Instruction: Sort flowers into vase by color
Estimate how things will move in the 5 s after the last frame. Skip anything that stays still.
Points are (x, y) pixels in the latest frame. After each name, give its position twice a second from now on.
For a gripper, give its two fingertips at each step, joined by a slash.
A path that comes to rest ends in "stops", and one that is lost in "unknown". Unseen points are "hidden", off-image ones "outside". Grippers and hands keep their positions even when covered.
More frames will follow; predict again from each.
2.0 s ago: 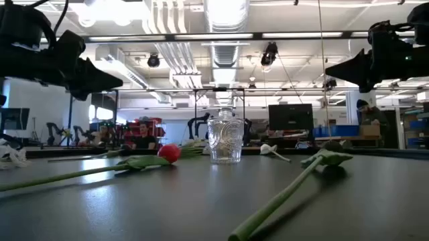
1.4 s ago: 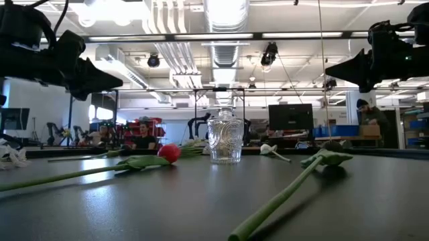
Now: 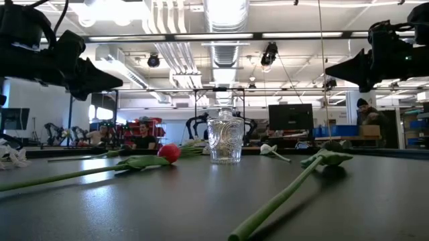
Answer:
white tulip: (272, 151) (272, 151) (272, 151) (272, 151) (272, 151) (272, 151) (272, 152) (240, 92) (228, 72) (227, 69) (223, 82)
robot's right gripper: (324, 79)/(324, 79) (324, 79)/(324, 79) (320, 72)/(321, 72) (300, 99)/(301, 100) (264, 131)/(275, 136) (267, 146)/(277, 149) (269, 153)/(273, 154) (234, 84)/(234, 84) (224, 57)/(224, 57) (226, 54)/(227, 55) (220, 72)/(221, 72)

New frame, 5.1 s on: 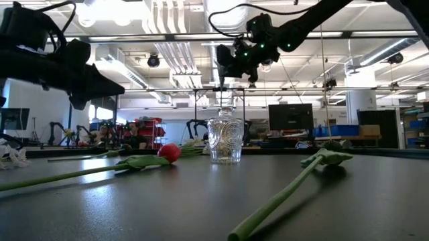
white tulip: (222, 85) (221, 87) (217, 89) (213, 90) (210, 92) stops
robot's left gripper: (124, 92)/(124, 92) (125, 95)/(125, 95) (125, 92)/(125, 92) (119, 83)/(119, 83) (114, 124)/(114, 123) (114, 142)/(121, 142) (122, 152)/(127, 152) (142, 116)/(142, 116) (127, 114)/(130, 113) (119, 142)/(126, 143) (122, 153)/(127, 154)
robot's right gripper: (220, 75)/(220, 75) (217, 77)/(220, 78) (219, 69)/(226, 73) (241, 42)/(242, 43) (252, 39)/(252, 39) (250, 42)/(250, 42) (248, 40)/(248, 40) (247, 37)/(247, 37) (243, 31)/(243, 31) stops

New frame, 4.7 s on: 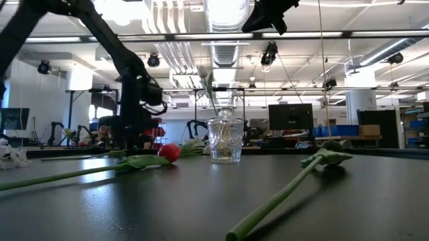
dark purple tulip: (104, 154) (106, 154) (122, 125) (149, 80) (175, 35) (195, 20) (201, 16) (212, 28) (214, 36) (218, 40) (221, 46)
robot's left gripper: (121, 148)/(127, 149) (123, 152)/(125, 152) (140, 113)/(140, 113) (160, 29)/(160, 29) outside outside outside (178, 20)/(178, 14) (175, 43)/(175, 38) (174, 44)/(175, 39) (174, 46)/(175, 41)
robot's right gripper: (243, 32)/(243, 32) (243, 32)/(243, 32) (242, 31)/(242, 31) (212, 15)/(212, 16) (190, 2)/(193, 11) outside/(190, 5) outside outside (205, 7)/(205, 7) (209, 8)/(209, 8) (211, 22)/(211, 22)

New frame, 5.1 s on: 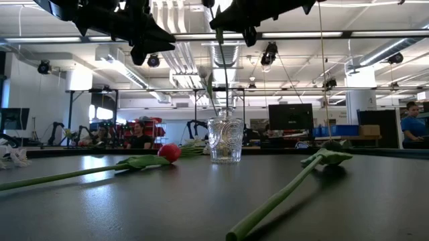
dark purple tulip: (221, 49) (223, 58) (220, 71) (214, 82) stops
clear glass vase: (225, 137) (231, 137) stops
white flower sprig with thin leaves: (189, 150) (189, 150) (189, 150) (189, 150) (189, 150) (189, 150) (189, 150) (188, 151) (180, 95) (173, 38) (183, 10)
robot's left gripper: (174, 47)/(174, 42) (176, 55)/(177, 50) (177, 57)/(178, 52) (173, 66)/(175, 62) (168, 92)/(170, 88) (168, 121)/(173, 119) (166, 147)/(174, 147) (165, 151)/(167, 151) (160, 112)/(160, 112) (157, 49)/(157, 49) (180, 2)/(180, 2)
robot's right gripper: (212, 27)/(212, 28) (217, 47)/(217, 47) (214, 37)/(216, 43) (211, 20)/(214, 28) outside/(223, 4) outside (240, 2)/(240, 2) (240, 2)/(240, 2) (240, 2)/(240, 2) outside outside/(217, 1)

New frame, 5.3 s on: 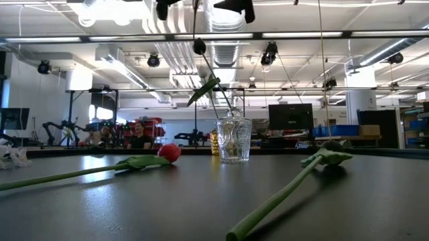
white flower sprig with thin leaves: (196, 4) (204, 3) (211, 3) (216, 16) (220, 38) (223, 61) (224, 72) (224, 79) (220, 88) (215, 90) (213, 91)
robot's left gripper: outside outside outside outside (158, 3)/outside outside (144, 2)/outside (145, 2)/outside (145, 2)/outside (149, 11)/(150, 7) (152, 27)/(153, 22)
robot's right gripper: outside/(213, 7) outside/(205, 7) outside (215, 13)/(215, 13) (222, 54)/(222, 54) (217, 76)/(217, 76) (215, 86)/(215, 86) (215, 90)/(216, 90) (215, 97)/(218, 99) (221, 79)/(227, 84) (250, 55)/(256, 59)

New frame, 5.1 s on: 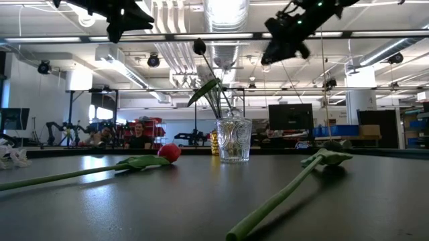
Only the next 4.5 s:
red tulip: (342, 147) (342, 147) (342, 147) (340, 148) (339, 148) (339, 148) (338, 145) (295, 88) (259, 21) (228, 31)
robot's left gripper: (152, 27)/(153, 23) (152, 32)/(154, 28) (152, 32)/(153, 28) (152, 32)/(153, 28) (151, 33)/(153, 29) (151, 35)/(153, 31) (151, 35)/(153, 31) (151, 35)/(153, 31) (152, 36)/(154, 33) (154, 40)/(155, 37)
robot's right gripper: (265, 60)/(270, 63) (330, 110)/(341, 110) (342, 141)/(356, 140) (347, 151)/(353, 151) (334, 141)/(335, 141) (332, 150)/(345, 150) (336, 150)/(336, 150) (292, 87)/(292, 87) (255, 5)/(255, 5) (228, 8)/(228, 8)

